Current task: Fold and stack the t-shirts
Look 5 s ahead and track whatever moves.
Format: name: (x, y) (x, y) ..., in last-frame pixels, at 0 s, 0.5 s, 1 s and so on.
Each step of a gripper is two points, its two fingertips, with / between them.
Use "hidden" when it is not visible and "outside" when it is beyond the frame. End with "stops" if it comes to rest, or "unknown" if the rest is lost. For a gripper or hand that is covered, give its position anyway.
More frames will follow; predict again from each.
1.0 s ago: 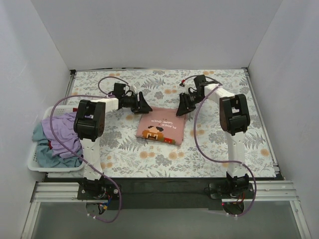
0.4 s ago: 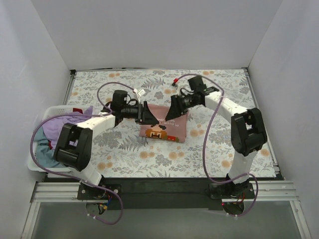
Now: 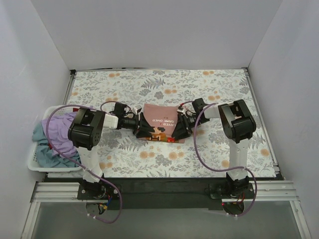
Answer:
folded pink printed t-shirt: (163, 123) (163, 123) (164, 123) (165, 119) (175, 111) (193, 104) (194, 104) (206, 100) (228, 94) (231, 93) (232, 93)
robot's left gripper: (151, 136)/(154, 131) (149, 115)/(157, 115) (155, 125)/(168, 130) (154, 118)/(167, 123) (173, 106)/(185, 110) (180, 100)/(193, 102) (142, 86)/(156, 85) (143, 99)/(157, 99) (141, 99)/(155, 99) stops
robot's right gripper: (172, 136)/(175, 139) (178, 123)/(185, 122) (191, 116)/(202, 114) (191, 118)/(201, 116) (197, 117)/(209, 115) (206, 107)/(221, 105) (185, 111)/(199, 107) (197, 111)/(209, 107) (227, 104)/(239, 99) (229, 101)/(241, 95) (222, 98)/(227, 97)

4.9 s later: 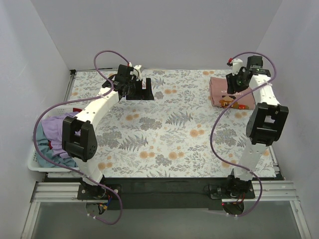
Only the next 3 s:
folded pink printed t-shirt: (232, 93) (232, 93) (232, 93) (232, 93) (230, 87) (229, 80) (229, 80)
robot's left gripper: (140, 99)/(154, 98) (138, 100)/(152, 100) (137, 100)/(151, 100) (136, 101)/(150, 101) (135, 100)/(149, 100) (134, 99)/(148, 99) (132, 87)/(145, 86)
robot's right gripper: (228, 92)/(234, 90) (215, 110)/(222, 108) (223, 103)/(237, 101) (225, 114)/(238, 112) (224, 102)/(237, 100) (223, 95)/(236, 93) (228, 69)/(245, 63)

